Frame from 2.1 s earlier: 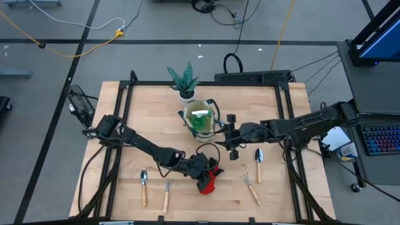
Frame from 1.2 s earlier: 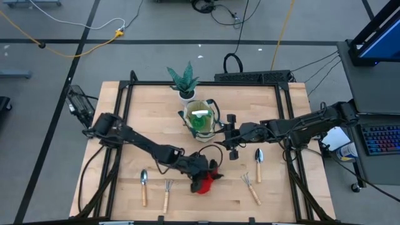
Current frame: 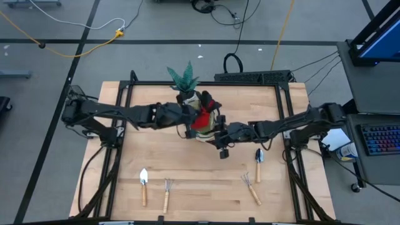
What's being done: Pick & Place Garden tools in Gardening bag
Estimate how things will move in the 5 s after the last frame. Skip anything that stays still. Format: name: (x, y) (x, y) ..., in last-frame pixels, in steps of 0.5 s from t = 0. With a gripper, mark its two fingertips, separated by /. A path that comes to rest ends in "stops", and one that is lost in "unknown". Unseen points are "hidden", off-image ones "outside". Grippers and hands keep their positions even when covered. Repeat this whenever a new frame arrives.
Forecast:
green and cream gardening bag: (202, 122) (202, 123) (201, 124) (198, 127) (193, 131) stops
red and black glove: (206, 112) (206, 116) (204, 122) (199, 128) hidden (196, 134) (196, 134) (196, 135) hidden hidden hidden
green spray bottle with white nozzle: hidden hidden (198, 119) hidden hidden hidden (185, 132) hidden hidden hidden hidden
robot's left gripper: (203, 112)/(203, 112) (206, 116)/(206, 116) (202, 125)/(202, 125) (196, 132)/(196, 133) (195, 138)/(195, 140) (196, 136)/(193, 144) (198, 122)/(198, 128) (200, 131)/(200, 132) (196, 136)/(196, 136) (195, 136)/(195, 138) (196, 134)/(194, 142)
robot's right gripper: (205, 140)/(205, 133) (207, 135)/(207, 128) stops

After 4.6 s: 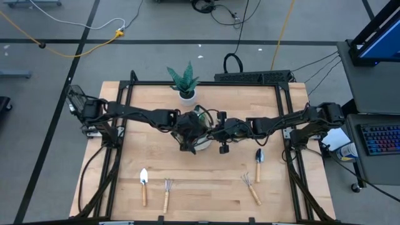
wide trowel with wooden handle: (144, 187) (144, 187) (144, 187) (144, 187) (144, 187) (144, 187) (144, 187) (144, 187) (149, 185) (163, 175) (173, 162)
robot's left gripper: (195, 136)/(195, 140) (195, 133)/(193, 141) (186, 137)/(185, 144) (170, 156)/(172, 162) (152, 173)/(156, 176) (141, 188)/(146, 190) (139, 189)/(144, 191) (142, 188)/(147, 190) (148, 186)/(149, 187) (163, 176)/(164, 177) (181, 156)/(181, 160)
robot's right gripper: (207, 132)/(207, 132) (207, 133)/(207, 131) (207, 137)/(207, 131) (207, 138)/(207, 131) (207, 138)/(207, 131) (207, 138)/(207, 131) (207, 138)/(207, 131) (207, 138)/(207, 131) (207, 138)/(207, 131) (207, 138)/(207, 131) (207, 142)/(206, 135)

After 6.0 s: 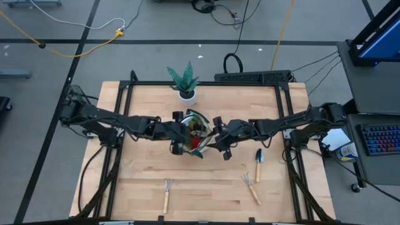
robot's left gripper: (193, 130)/(193, 134) (186, 131)/(186, 134) (186, 131)/(185, 134) (182, 130)/(182, 133) (186, 132)/(184, 136) (188, 130)/(185, 139) (189, 132)/(187, 142) (183, 151)/(182, 162) (177, 166)/(179, 177) (177, 171)/(178, 182) (178, 169)/(179, 180)
robot's right gripper: (205, 145)/(203, 138) (203, 143)/(201, 136) (202, 137)/(201, 135) (204, 140)/(204, 139) (204, 140)/(204, 140) (204, 140)/(204, 140) (205, 142)/(205, 141) (205, 142)/(205, 141) (205, 142)/(205, 142) (205, 143)/(204, 140) (206, 146)/(204, 140)

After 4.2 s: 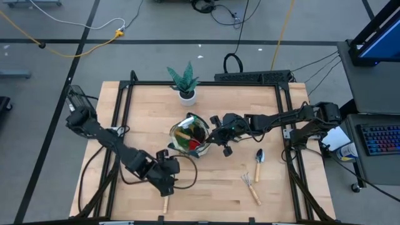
robot's left gripper: (177, 169)/(178, 179) (177, 172)/(178, 182) (178, 168)/(179, 179) (178, 165)/(178, 176) (179, 164)/(179, 175) (180, 161)/(180, 172) (181, 156)/(182, 167) (182, 152)/(184, 162) (183, 152)/(184, 162) (180, 158)/(181, 169) (167, 150)/(166, 160)
robot's right gripper: (205, 142)/(205, 141) (205, 144)/(204, 139) (206, 149)/(204, 142) (216, 148)/(214, 141) (229, 138)/(230, 131) (231, 140)/(233, 134) (232, 138)/(234, 133) (229, 140)/(230, 134) (230, 142)/(232, 136) (231, 139)/(232, 138) (230, 141)/(231, 139)

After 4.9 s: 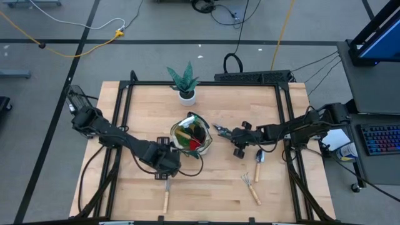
green-handled pruning shears: (226, 133) (226, 128) (223, 119) (218, 113) (207, 112) (188, 120) (185, 129) (188, 134) (191, 138) (193, 141) (194, 142)
robot's left gripper: (168, 153)/(167, 163) (165, 138)/(165, 148) (172, 131)/(170, 140) (177, 132)/(175, 141) (176, 135)/(174, 144) (176, 136)/(174, 145) (172, 135)/(170, 144) (171, 133)/(170, 142) (181, 130)/(180, 139) (192, 132)/(189, 141) (191, 135)/(190, 137)
robot's right gripper: (230, 141)/(231, 139) (229, 137)/(230, 135) (227, 130)/(227, 129) (222, 123)/(222, 121) (207, 124)/(206, 122) (190, 130)/(190, 128) (189, 141)/(189, 139) (192, 145)/(192, 144) (196, 146)/(197, 145) stops

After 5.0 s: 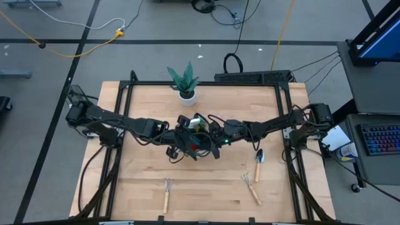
robot's left gripper: (191, 135)/(190, 137) (190, 137)/(189, 139) (190, 135)/(189, 137) (190, 138)/(189, 140) (193, 138)/(192, 140) (196, 141)/(195, 143) (194, 143)/(193, 145) (189, 139)/(188, 141) (189, 140)/(188, 143) (191, 137)/(186, 145) (190, 137)/(187, 142)
robot's right gripper: (197, 147)/(197, 145) (198, 147)/(198, 143) (208, 159)/(207, 154) (207, 152)/(205, 146) (208, 152)/(206, 148) (208, 152)/(208, 152) stops

